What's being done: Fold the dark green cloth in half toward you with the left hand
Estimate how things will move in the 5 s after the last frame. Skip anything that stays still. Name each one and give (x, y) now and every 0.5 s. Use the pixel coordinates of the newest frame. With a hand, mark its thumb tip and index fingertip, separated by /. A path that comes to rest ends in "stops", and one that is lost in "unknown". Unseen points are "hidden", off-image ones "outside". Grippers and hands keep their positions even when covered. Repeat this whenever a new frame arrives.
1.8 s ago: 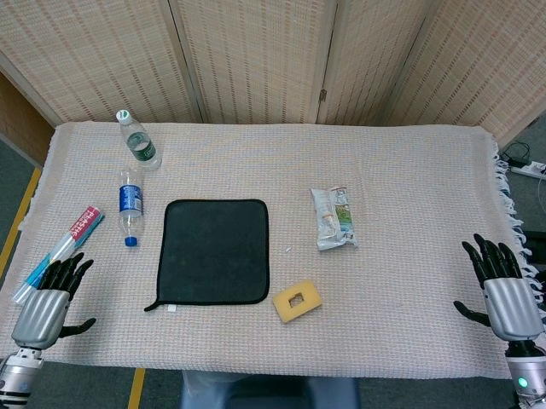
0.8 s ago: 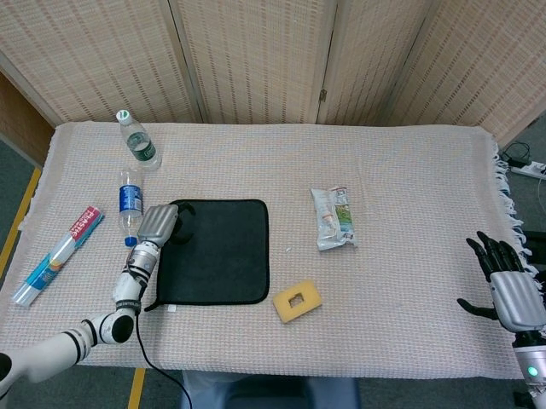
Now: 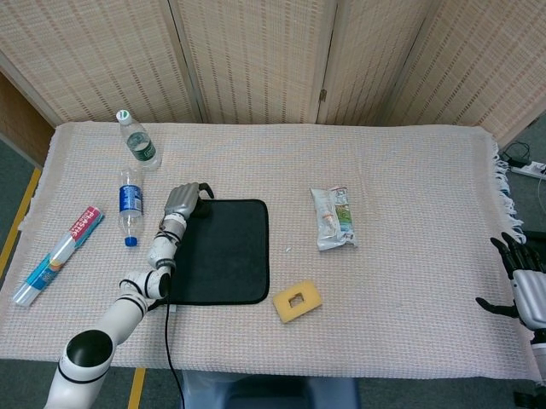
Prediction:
dark green and yellow cloth: (214, 252) (214, 252) (214, 252) (214, 254) (214, 255) (215, 260) (215, 268) (215, 274) stops
left robot hand: (209, 210)/(213, 198) (210, 210)/(214, 201) (209, 210)/(212, 202) (207, 210)/(210, 205) (207, 213)/(210, 209) (214, 230)/(218, 225) (218, 254)/(221, 249) (213, 277)/(217, 272) (207, 294)/(218, 275) (200, 297)/(218, 262) (195, 271)/(208, 250)
right robot hand: (476, 298)/(491, 238) (478, 298)/(495, 238) (479, 299)/(497, 239) (479, 300)/(495, 239) (471, 303)/(485, 242) (466, 309)/(477, 247) (462, 316)/(471, 253) (457, 322)/(465, 259) (453, 324)/(460, 261) (454, 325)/(461, 261) (457, 325)/(464, 261)

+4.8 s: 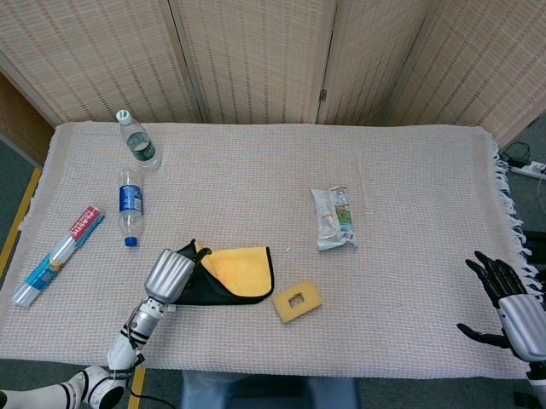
left robot hand: (195, 281)/(211, 252) (195, 256)/(204, 246) (198, 259)/(203, 254) (192, 268)/(197, 262) (183, 294)/(188, 287) (178, 309)/(182, 301) (178, 313)/(186, 294) (168, 313)/(179, 284) (161, 306)/(169, 283) (163, 305)/(172, 285) (161, 302)/(167, 283)
right robot hand: (457, 325)/(466, 260) (456, 326)/(462, 262) (456, 326)/(463, 261) (455, 326)/(462, 262) (451, 329)/(456, 265) (449, 330)/(452, 266) (448, 331)/(452, 267) (448, 330)/(452, 266) (447, 329)/(451, 265) (447, 326)/(451, 262) (446, 324)/(451, 260)

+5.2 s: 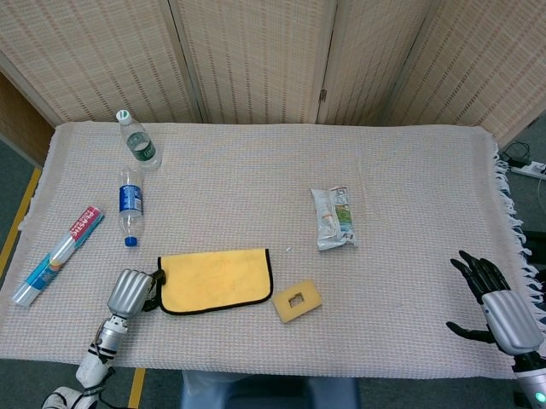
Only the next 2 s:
left robot hand: (160, 300)/(164, 282) (158, 294)/(160, 278) (156, 288)/(160, 271) (151, 285)/(157, 262) (136, 271)/(138, 239)

